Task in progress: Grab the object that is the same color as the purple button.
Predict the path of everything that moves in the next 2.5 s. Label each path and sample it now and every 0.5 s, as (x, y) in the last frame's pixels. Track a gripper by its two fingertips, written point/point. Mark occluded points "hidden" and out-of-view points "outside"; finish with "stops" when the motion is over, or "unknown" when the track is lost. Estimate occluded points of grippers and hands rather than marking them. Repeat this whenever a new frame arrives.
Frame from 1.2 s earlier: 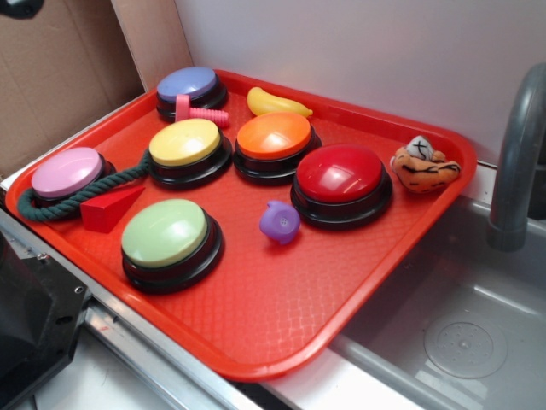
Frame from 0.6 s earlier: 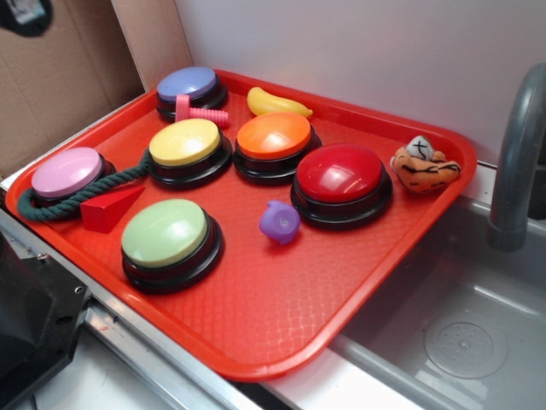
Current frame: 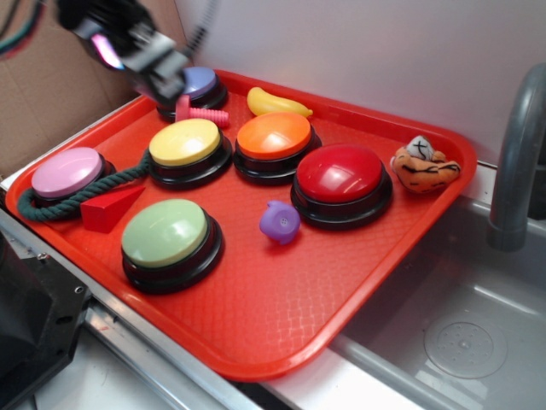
robot's right gripper: (136, 73)/(176, 97) (223, 148)/(275, 177) (252, 196)/(298, 225) (260, 219)/(304, 251) (266, 217)/(294, 239) (225, 138)/(247, 153)

